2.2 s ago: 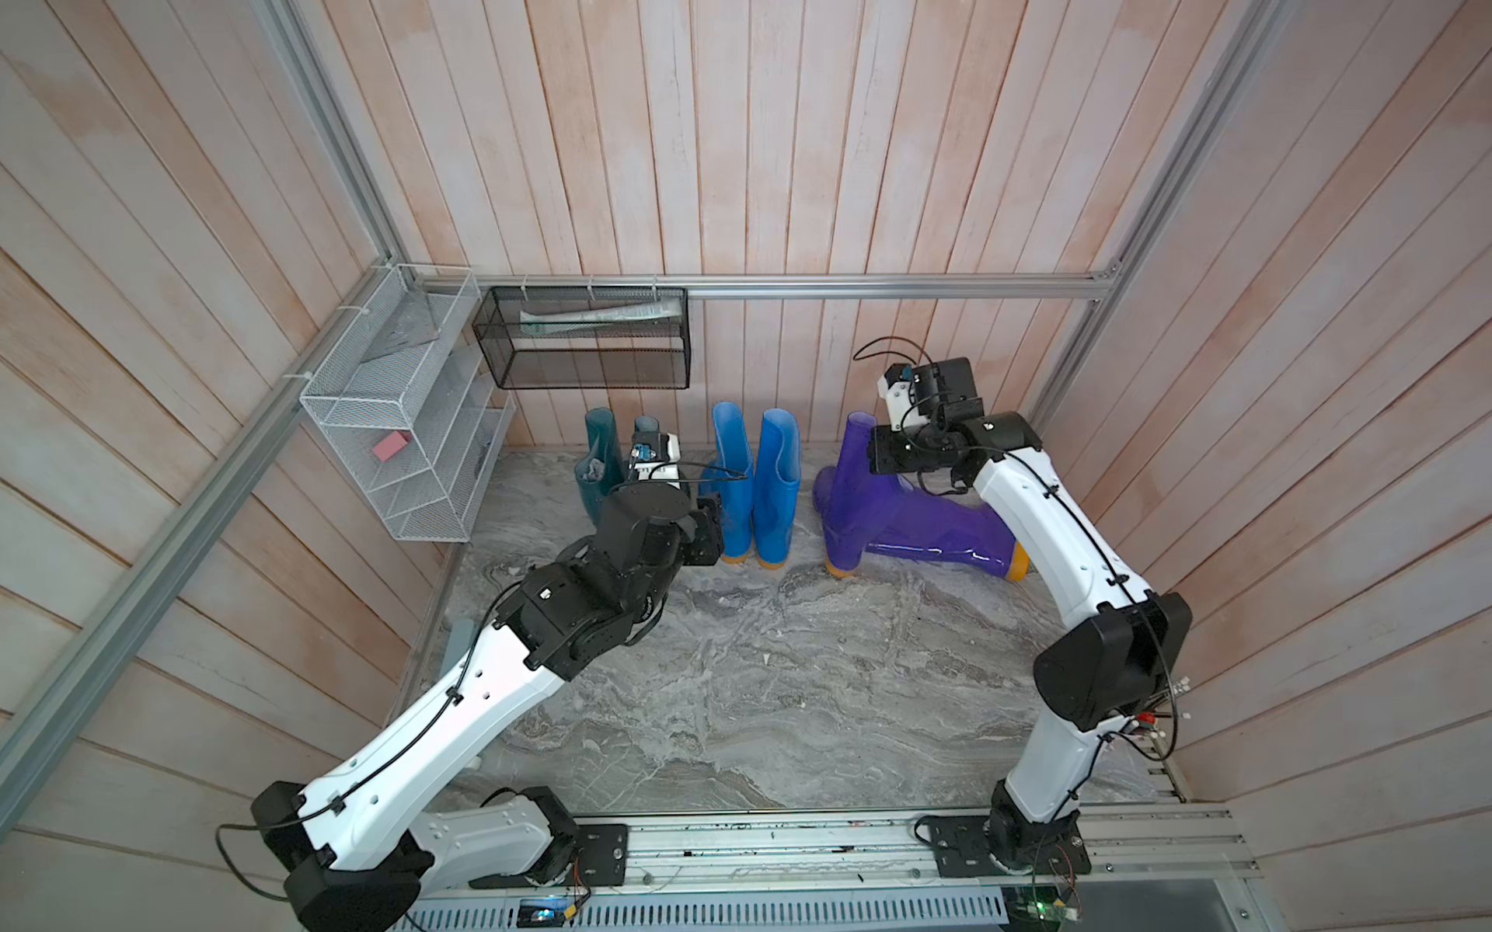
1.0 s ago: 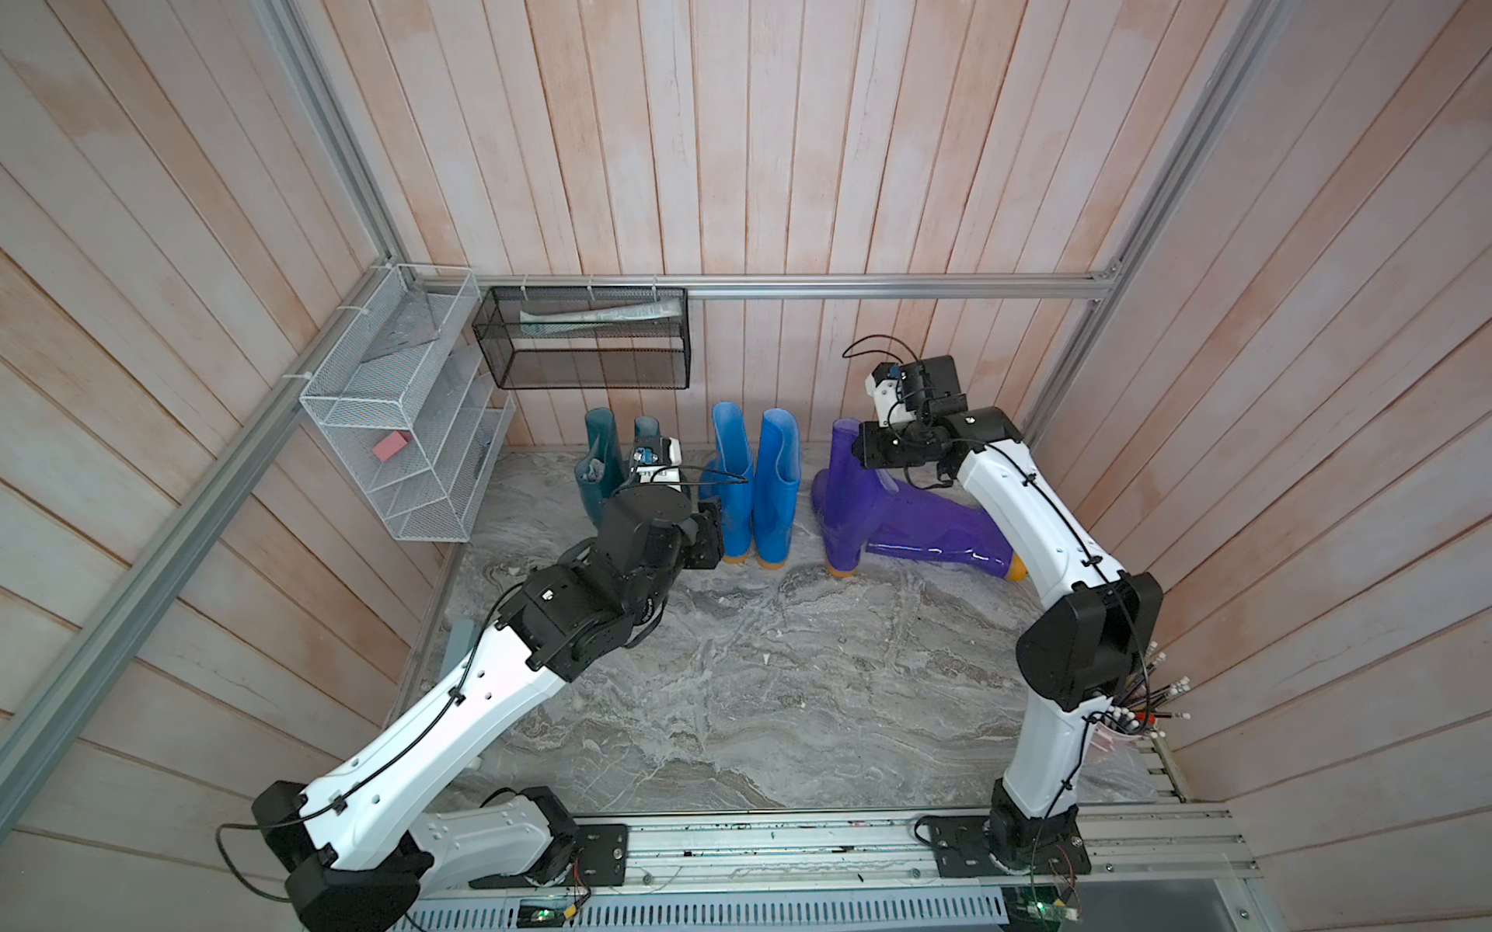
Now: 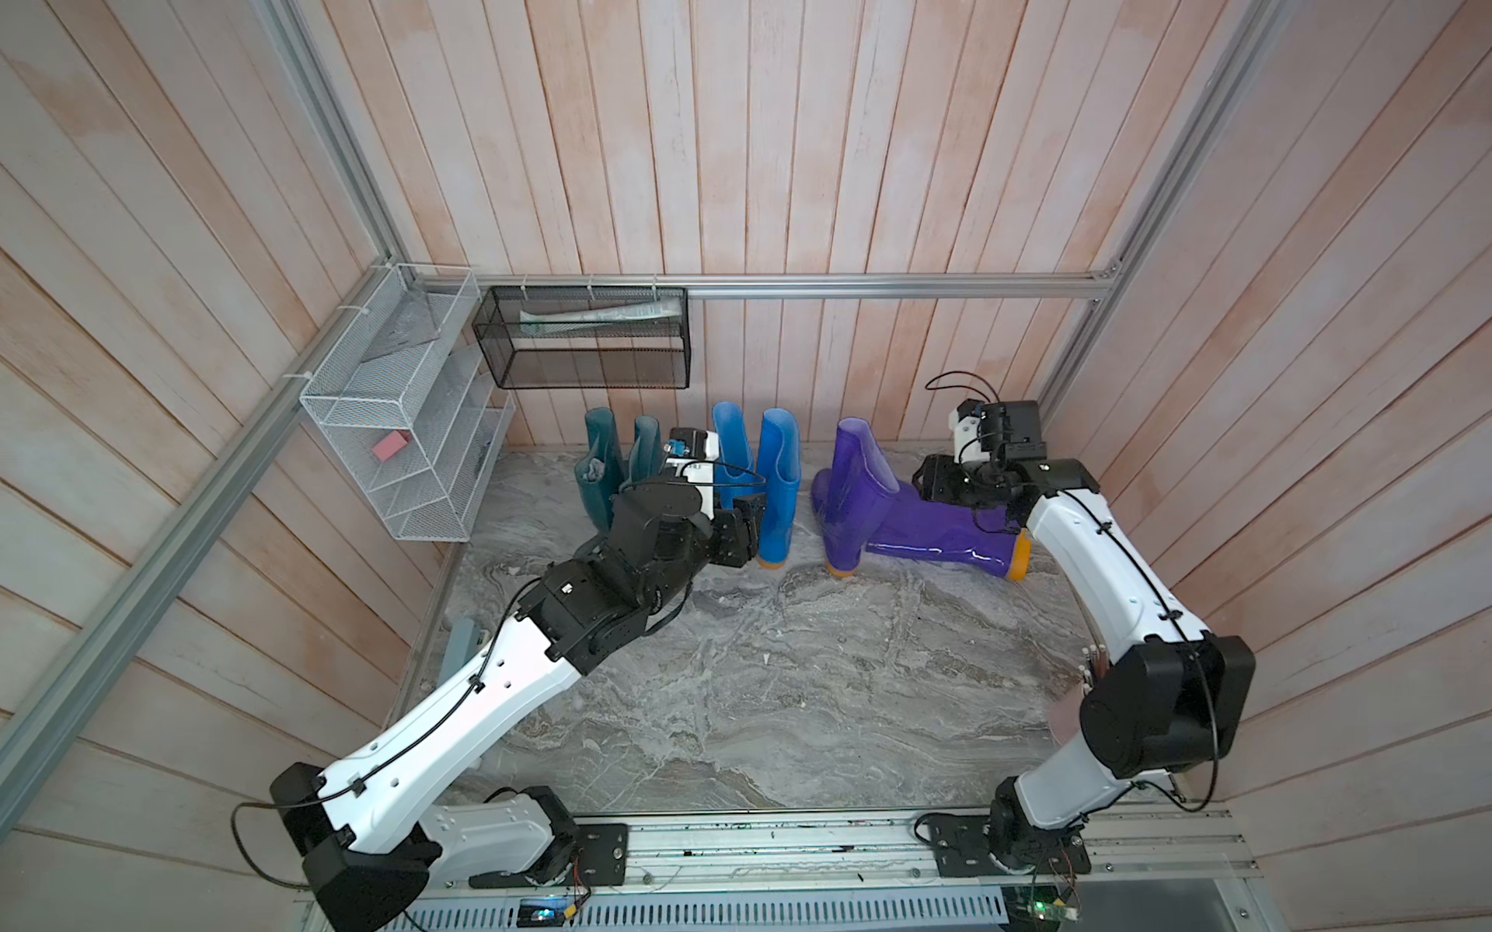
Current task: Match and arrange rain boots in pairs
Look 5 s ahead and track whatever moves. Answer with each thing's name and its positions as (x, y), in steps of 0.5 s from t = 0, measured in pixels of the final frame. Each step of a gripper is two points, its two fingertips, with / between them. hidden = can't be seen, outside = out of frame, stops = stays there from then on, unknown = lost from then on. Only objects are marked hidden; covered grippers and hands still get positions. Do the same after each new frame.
robot's right gripper: (914, 479)/(944, 483) (888, 514)/(920, 521) (876, 509)/(910, 518) (860, 509)/(893, 518) (865, 509)/(897, 517) (879, 480)/(913, 487) (882, 485)/(917, 486) (901, 494)/(913, 494) (927, 476)/(929, 476) (948, 444)/(950, 445) (929, 466)/(930, 467)

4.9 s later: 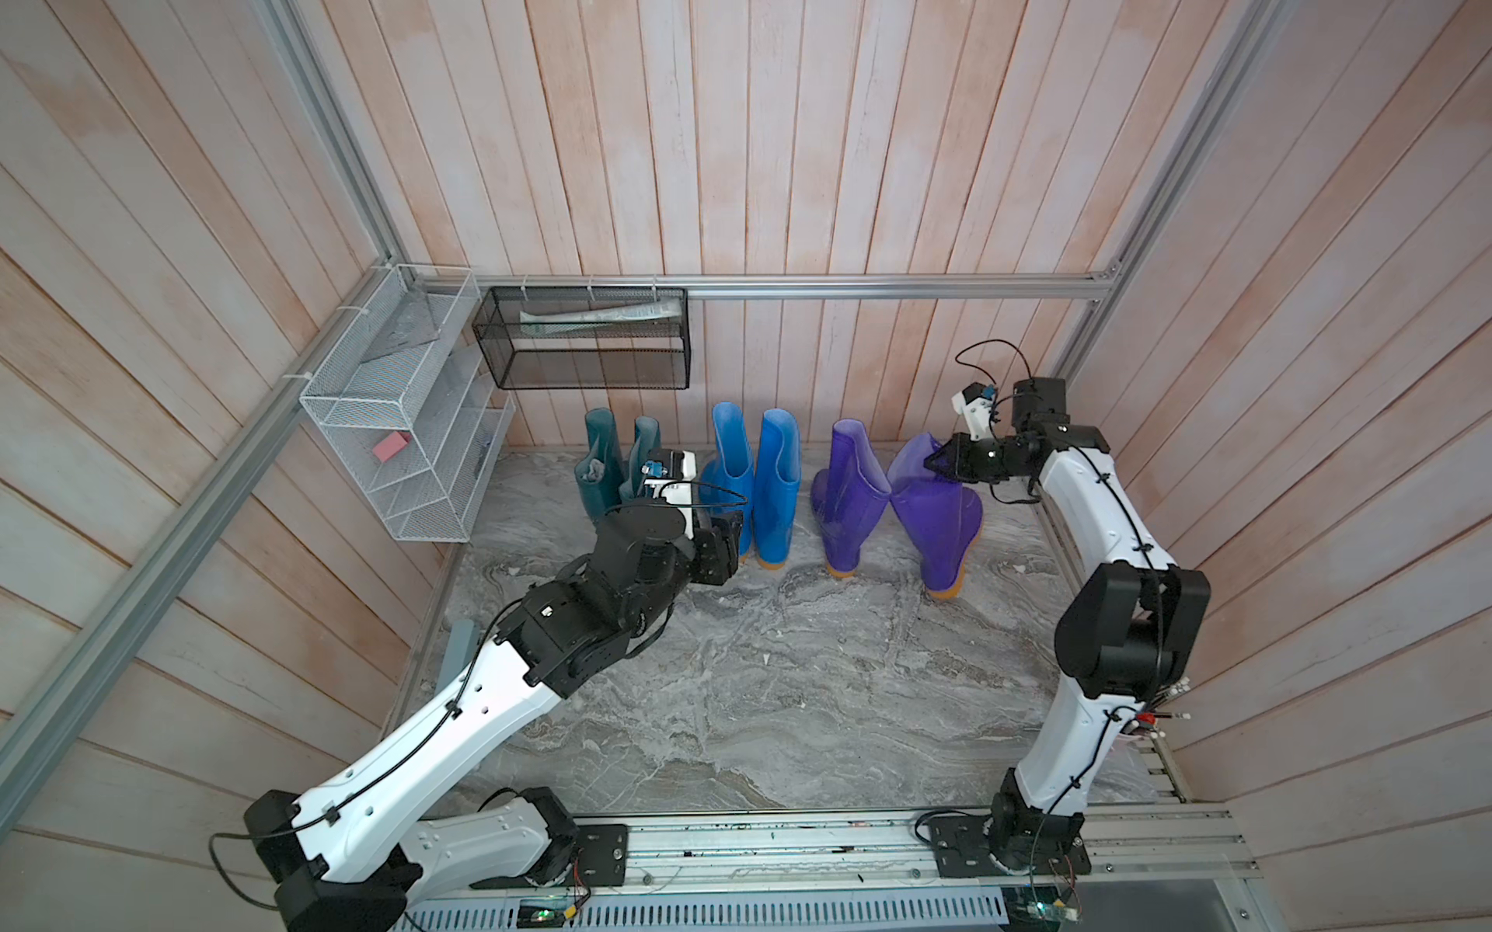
purple rain boot: (937, 515) (955, 528) (968, 540) (972, 545) (974, 545) (977, 548) (975, 550) (974, 548) (974, 541) (960, 510) (940, 491)
robot's left gripper: (698, 514)/(741, 517) (699, 514)/(742, 516) (707, 510)/(749, 514) (739, 517)/(780, 525) (743, 518)/(784, 527) (740, 522)/(781, 532) (723, 531)/(765, 544) (719, 534)/(761, 548) (707, 534)/(749, 545) (697, 532)/(740, 541) (692, 535)/(736, 542)
robot's right gripper: (925, 462)/(927, 462) (968, 483)/(970, 484) (973, 482)/(986, 489) (979, 486)/(1000, 496) (990, 478)/(1023, 495) (996, 468)/(1042, 489) (978, 491)/(1027, 514) (986, 507)/(1006, 516) (999, 488)/(1003, 490) (989, 456)/(991, 457) (960, 438)/(962, 439)

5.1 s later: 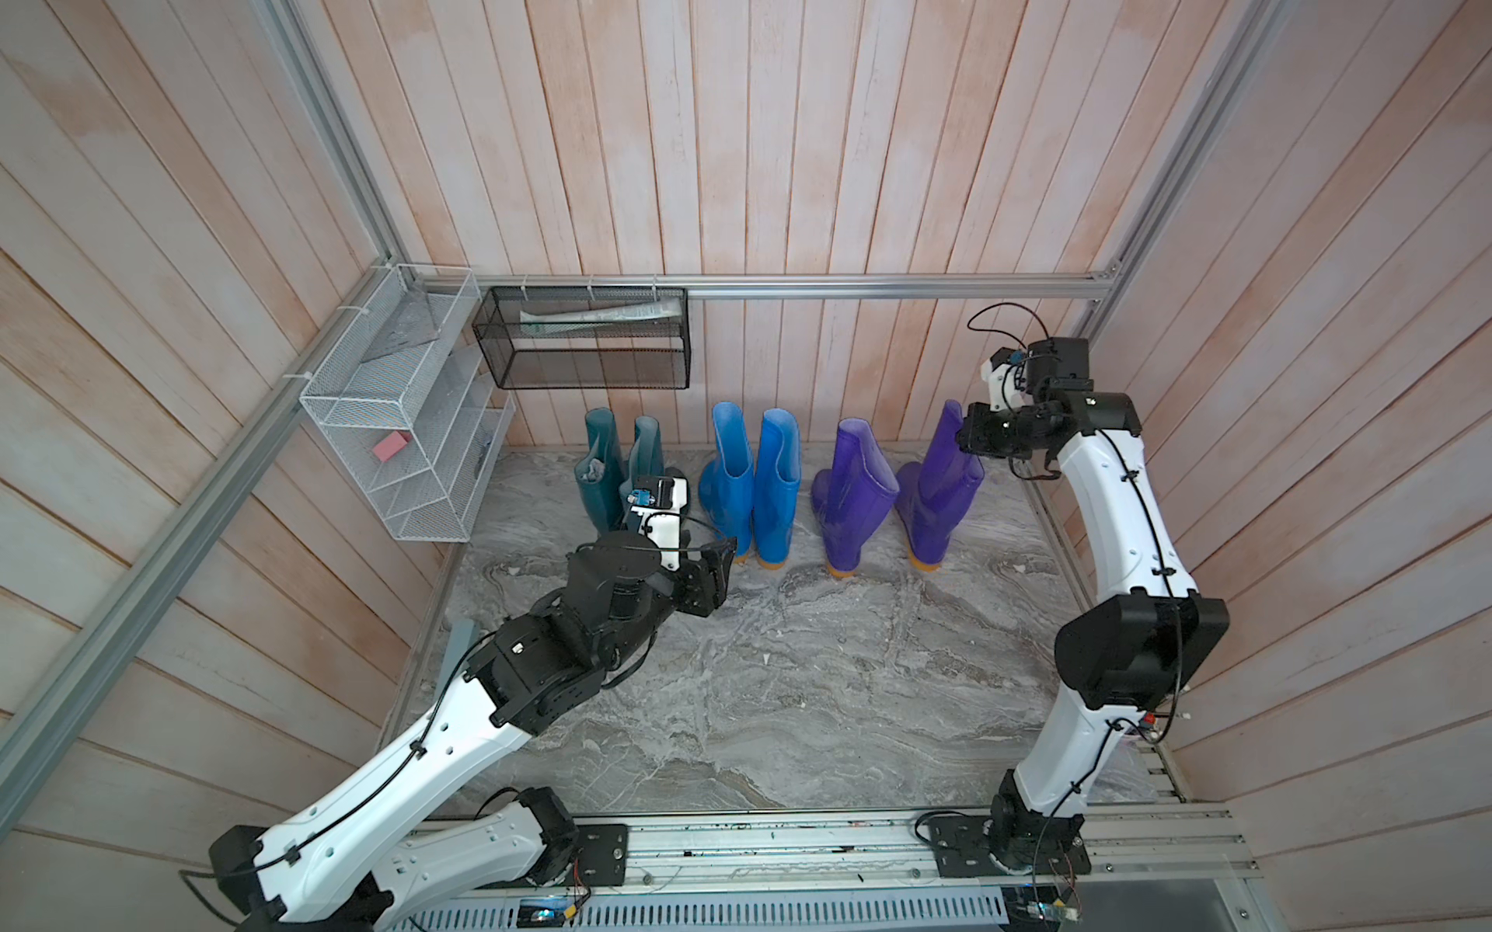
purple rain boot: (937, 489) (909, 485) stops
robot's left gripper: (692, 535)/(735, 542) (687, 536)/(731, 543) (685, 533)/(730, 540) (690, 527)/(736, 534) (687, 518)/(734, 522) (688, 512)/(738, 516) (695, 509)/(752, 516) (688, 504)/(757, 513) (643, 461)/(721, 466) (563, 483)/(640, 475) (556, 530)/(624, 521)
robot's right gripper: (955, 436)/(957, 437) (918, 433)/(920, 433) (904, 435)/(906, 435) (895, 437)/(905, 438) (902, 435)/(923, 439) (908, 423)/(937, 427) (909, 418)/(944, 421) (905, 442)/(947, 444) (920, 441)/(971, 446) (991, 451)/(1052, 466) (1008, 503)/(1072, 521)

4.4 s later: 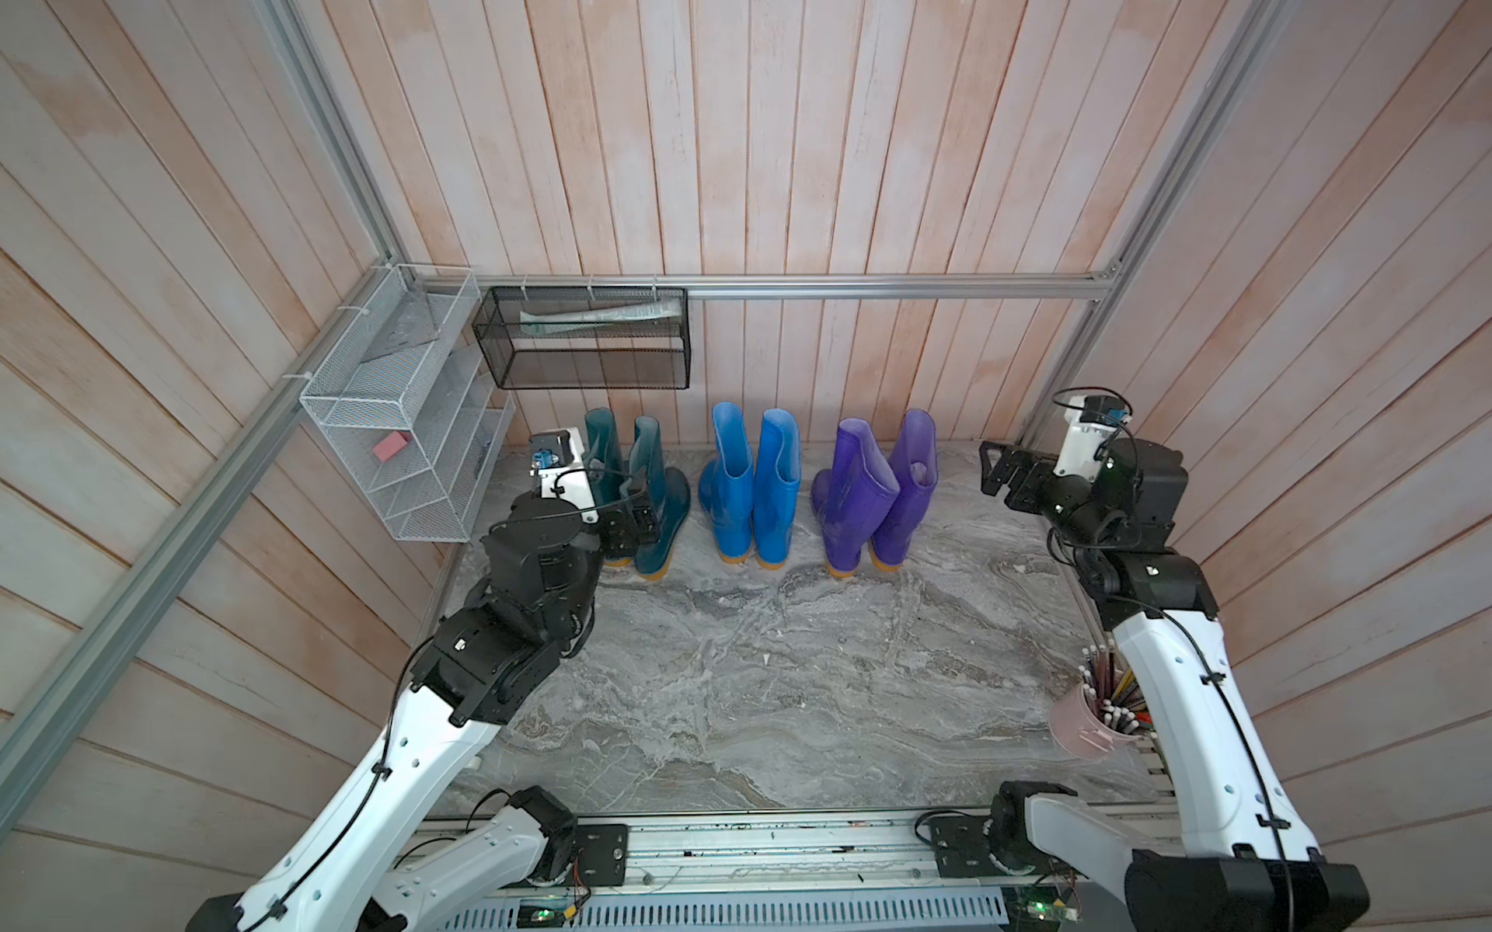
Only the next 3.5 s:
robot's left gripper: (569, 478)/(646, 473) (557, 520)/(626, 510) (529, 549)/(595, 535) (521, 584)/(582, 570) (531, 571)/(592, 562) stops
robot's right gripper: (984, 445)/(1043, 458) (1008, 495)/(1070, 514) (995, 539)/(1057, 555) (984, 557)/(1043, 571) (975, 558)/(1030, 571) (959, 556)/(1013, 563) (947, 564)/(1002, 566) (947, 564)/(1003, 566)

